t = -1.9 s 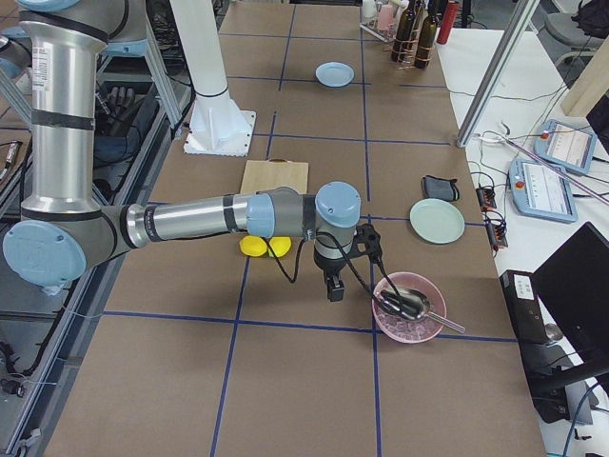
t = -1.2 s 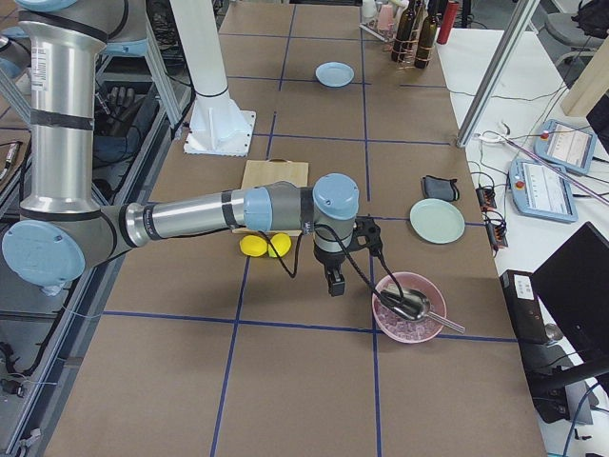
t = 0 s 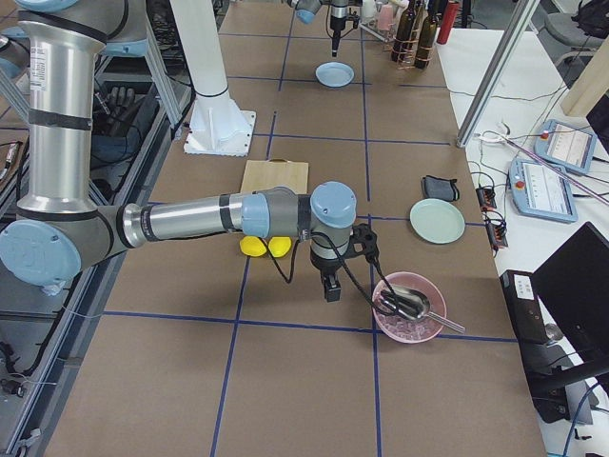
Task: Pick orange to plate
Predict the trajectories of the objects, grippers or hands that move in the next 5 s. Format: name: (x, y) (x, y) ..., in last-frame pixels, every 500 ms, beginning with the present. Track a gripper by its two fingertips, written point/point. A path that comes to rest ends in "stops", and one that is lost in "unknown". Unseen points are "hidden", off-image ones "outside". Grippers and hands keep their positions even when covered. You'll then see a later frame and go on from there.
light blue plate: (335, 74) (335, 74) (335, 74) (340, 81) (334, 103) (323, 133) (321, 135) stops
robot's left gripper: (334, 50)/(333, 57) (334, 59)/(333, 65) (333, 63)/(332, 68) (335, 67)/(335, 67) (330, 94)/(330, 94) (318, 121)/(318, 121) (316, 126)/(316, 126) (319, 112)/(321, 116) (317, 105)/(321, 108) stops
robot's right gripper: (321, 264)/(329, 295) (319, 265)/(327, 297) (319, 265)/(327, 297) (319, 265)/(327, 296) (314, 257)/(321, 290) (312, 250)/(320, 283) (312, 244)/(319, 276) (321, 224)/(324, 253) (333, 205)/(336, 229) (338, 199)/(341, 220) (339, 198)/(341, 218)

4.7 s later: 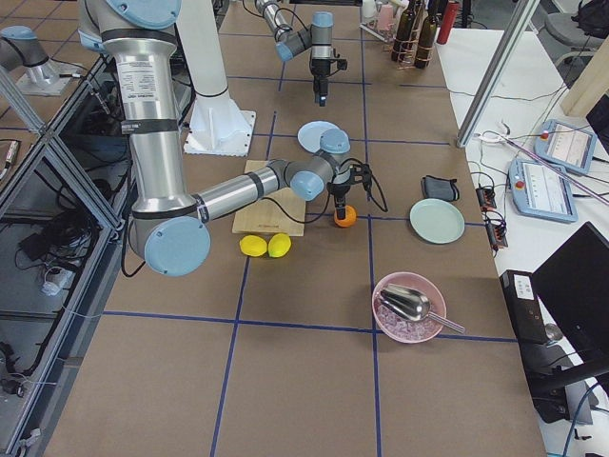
orange: (344, 216) (344, 216) (345, 216) (345, 216) (344, 210) (334, 175) (324, 142) (322, 138) stops
robot's left gripper: (317, 105)/(321, 108) (317, 105)/(321, 108) (317, 105)/(321, 108) (317, 104)/(321, 108) (317, 104)/(321, 108) (316, 96)/(321, 98) (318, 77)/(322, 77) (320, 70)/(324, 71) stops
robot's right gripper: (339, 198)/(341, 219) (339, 199)/(341, 219) (340, 203)/(342, 223) (342, 204)/(345, 223) (344, 207)/(346, 223) (344, 178)/(345, 194) (325, 135)/(323, 150) (317, 126)/(314, 140) (319, 128)/(316, 142) (321, 131)/(318, 145) (321, 125)/(317, 142)

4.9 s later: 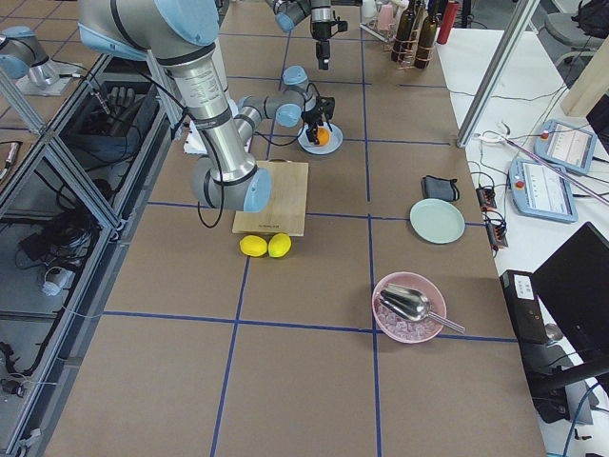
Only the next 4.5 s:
robot's left gripper: (320, 71)/(324, 72) (321, 70)/(324, 72) (321, 67)/(321, 70) (323, 56)/(319, 62) (329, 26)/(322, 32) outside/(324, 6) outside/(323, 1) outside/(322, 1) outside outside
robot's right gripper: (321, 127)/(317, 144) (319, 117)/(315, 136) (331, 131)/(325, 153) (334, 177)/(334, 204) (330, 227)/(337, 256) (316, 245)/(324, 274) (315, 241)/(321, 272) (315, 241)/(320, 272) (316, 242)/(321, 272) (306, 253)/(311, 283)

